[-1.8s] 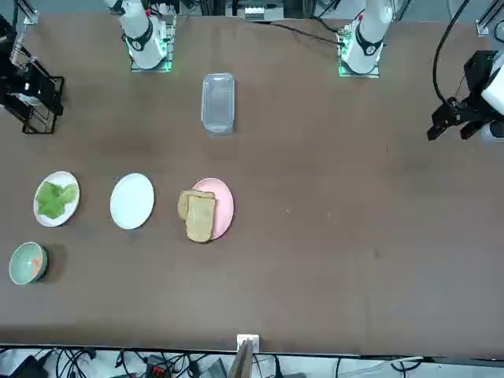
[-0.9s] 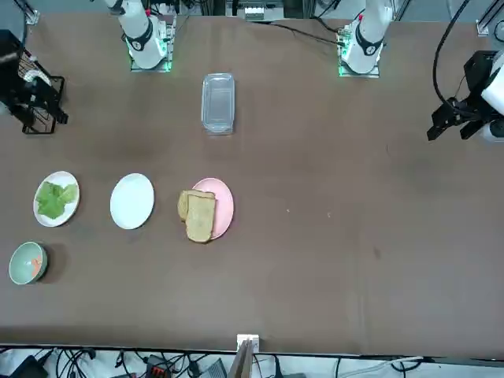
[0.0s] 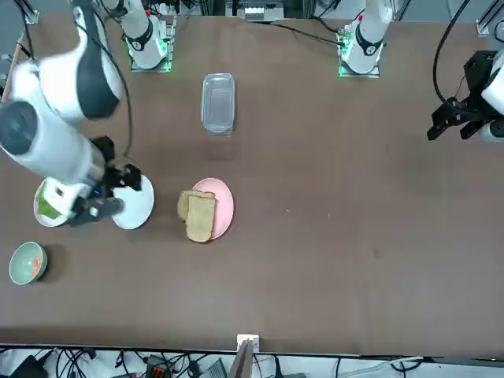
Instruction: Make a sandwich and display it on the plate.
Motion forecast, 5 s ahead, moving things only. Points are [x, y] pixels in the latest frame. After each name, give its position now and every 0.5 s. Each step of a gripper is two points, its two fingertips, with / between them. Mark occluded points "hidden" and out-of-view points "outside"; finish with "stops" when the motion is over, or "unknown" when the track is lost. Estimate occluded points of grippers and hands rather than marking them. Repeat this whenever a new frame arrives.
left gripper: [138, 189]/[117, 188] [155, 203]/[139, 210] [174, 216]/[161, 229] [192, 223]/[178, 239] [201, 229]/[187, 246] [202, 233]/[188, 247] [197, 235]/[188, 244] [196, 234]/[186, 244] [197, 231]/[186, 245] stops

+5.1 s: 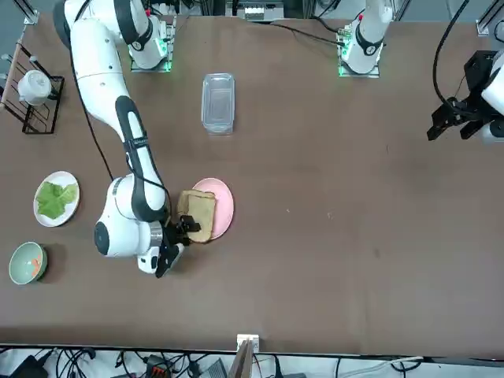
slice of bread: [201, 219] [202, 217] [202, 217] [179, 212] [156, 206] [135, 202] [114, 197] [94, 193] [94, 197] [112, 206] [120, 208]
left gripper: [200, 228]/[190, 243] [198, 225]/[194, 235] [198, 226]/[196, 229] [174, 220]/[172, 223] [150, 214]/[148, 218] [127, 208]/[125, 212] [106, 202]/[103, 206] [84, 197]/[82, 200] [85, 198]/[83, 201] [104, 206]/[102, 208] [112, 206]/[110, 209]

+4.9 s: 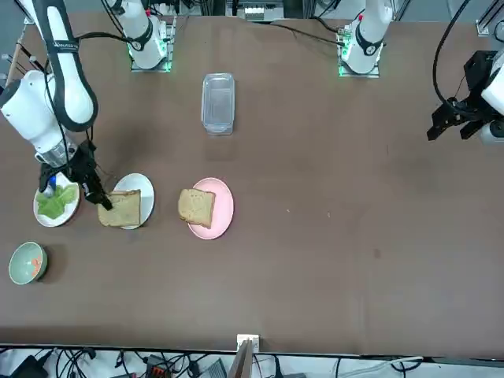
slice of bread: [120, 209] [123, 204] [126, 199] [128, 197] [127, 198] [128, 201] [129, 202] [131, 202] [133, 202] stops
left gripper: [111, 207]/[109, 209] [114, 203]/[112, 206] [118, 200]/[116, 202] [119, 198]/[117, 200] [119, 199]/[117, 201] [119, 202]/[117, 204] [121, 203]/[119, 205] [118, 204]/[115, 207] [114, 205]/[111, 209] [109, 206]/[106, 210] [87, 199]/[84, 203]

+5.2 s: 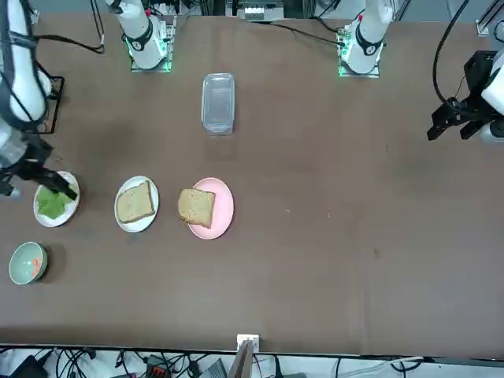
green bowl: [28, 263] [28, 263] [28, 263] [28, 263] [28, 263] [27, 263] [23, 261] [16, 256] [40, 236] [71, 222] [102, 212]
pink shrimp pieces: [35, 266] [35, 266] [35, 266] [35, 266] [35, 266] [34, 266] [29, 263] [22, 257] [46, 238] hidden hidden
left gripper: [76, 195]/[73, 199] [62, 211]/[58, 215] [47, 226]/[42, 230] [47, 238]/[39, 242] [50, 246]/[42, 249] [46, 250]/[43, 251] [43, 249]/[39, 250] [39, 242]/[35, 244] [64, 224]/[60, 227] [92, 215]/[89, 216] [117, 209]/[114, 209]

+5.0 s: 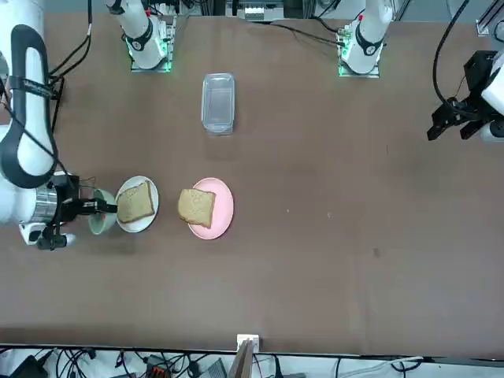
green bowl: [102, 212] [123, 206] [133, 202] [135, 200] [132, 199] [130, 199] [128, 199] [128, 199] [127, 199] [127, 197] [127, 194]
left gripper: [117, 209]/[114, 209] [133, 205]/[130, 205] [141, 200]/[137, 200] [141, 197]/[137, 198] [135, 196]/[131, 197] [128, 194]/[127, 196] [124, 192]/[124, 196] [123, 192]/[124, 196] [121, 190]/[122, 195] [120, 187]/[121, 192] [120, 183]/[121, 189]

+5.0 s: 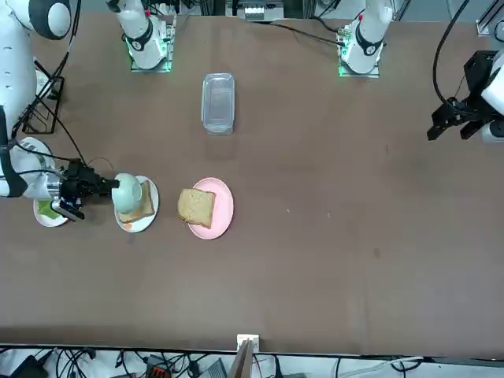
green bowl: [127, 194] [128, 187] [127, 188] [119, 193] [96, 206] [65, 230] [30, 251] [21, 260] [24, 264] [28, 267] [31, 269]
left gripper: [120, 183]/[121, 189] [119, 176]/[121, 182] [118, 178]/[120, 183] [109, 183]/[111, 188] [92, 197]/[91, 200] [72, 219]/[68, 221] [48, 239]/[45, 241] [43, 249]/[38, 252] [45, 253]/[39, 256] [48, 256]/[39, 259] [50, 258]/[40, 261]

